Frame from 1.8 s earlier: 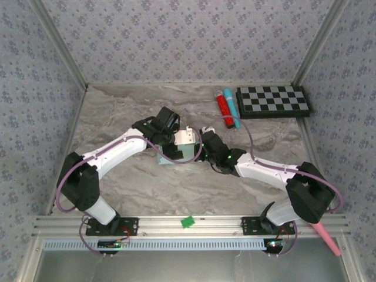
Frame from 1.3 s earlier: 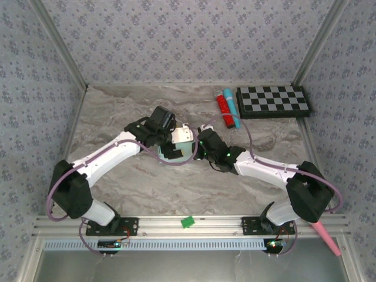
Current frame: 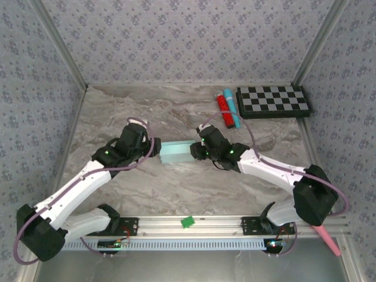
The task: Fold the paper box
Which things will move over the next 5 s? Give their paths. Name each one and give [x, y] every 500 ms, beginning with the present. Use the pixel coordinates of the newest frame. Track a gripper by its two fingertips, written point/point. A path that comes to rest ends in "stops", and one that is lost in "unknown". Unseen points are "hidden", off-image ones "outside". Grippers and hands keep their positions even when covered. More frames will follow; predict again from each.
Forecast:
robot's left gripper: [142, 141]/[156, 142] [150, 146]/[158, 145] [154, 147]/[159, 147] [157, 147]/[160, 147] [158, 147]/[159, 147] [158, 147]/[158, 147] [158, 146]/[158, 146] [158, 147]/[158, 147] [158, 149]/[158, 149] [157, 149]/[159, 149] [153, 154]/[160, 154]

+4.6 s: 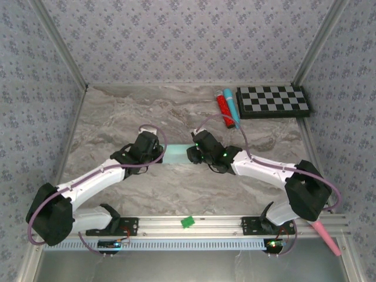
robot's left gripper: [156, 150]/[160, 150] [152, 154]/[159, 154] [154, 155]/[160, 155] [153, 145]/[163, 146] [153, 140]/[165, 139] [155, 143]/[166, 142] [157, 146]/[166, 144] [157, 149]/[165, 147] stops
robot's right gripper: [190, 152]/[196, 150] [190, 150]/[199, 148] [192, 149]/[200, 148] [192, 145]/[201, 143] [190, 137]/[200, 137] [189, 140]/[198, 140] [187, 143]/[197, 142] [188, 145]/[197, 144] [190, 145]/[199, 145] [192, 146]/[201, 145] [194, 148]/[200, 148]

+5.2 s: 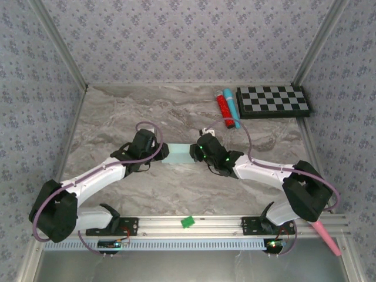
light blue paper box: [177, 154] [180, 154] [181, 154] [180, 154] [180, 148] [178, 136] stops
robot's left gripper: [158, 151]/[165, 149] [147, 146]/[164, 148] [165, 141]/[174, 158] [171, 145]/[176, 159] [174, 148]/[176, 156] [168, 133]/[171, 141] [167, 131]/[169, 139] [171, 131]/[175, 143] [172, 126]/[178, 144] [133, 114]/[154, 124] [95, 134]/[118, 129]
robot's right gripper: [194, 148]/[199, 148] [196, 145]/[201, 145] [196, 144]/[201, 144] [196, 144]/[201, 144] [199, 146]/[204, 145] [218, 144]/[224, 144] [223, 148]/[229, 149] [224, 149]/[230, 150] [224, 150]/[230, 150] [228, 148]/[235, 148] [246, 138]/[258, 140]

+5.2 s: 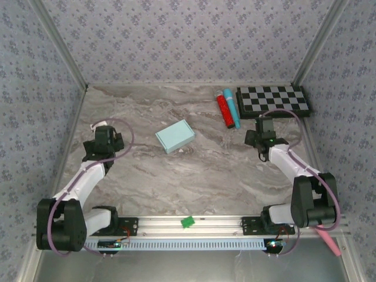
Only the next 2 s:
robot's left gripper: [92, 143]/[113, 137] [100, 143]/[121, 140] [108, 137]/[128, 137] [108, 135]/[128, 134] [107, 135]/[127, 134]
robot's right gripper: [251, 137]/[263, 139] [254, 138]/[267, 139] [253, 133]/[267, 133] [251, 134]/[271, 135] [251, 135]/[271, 136]

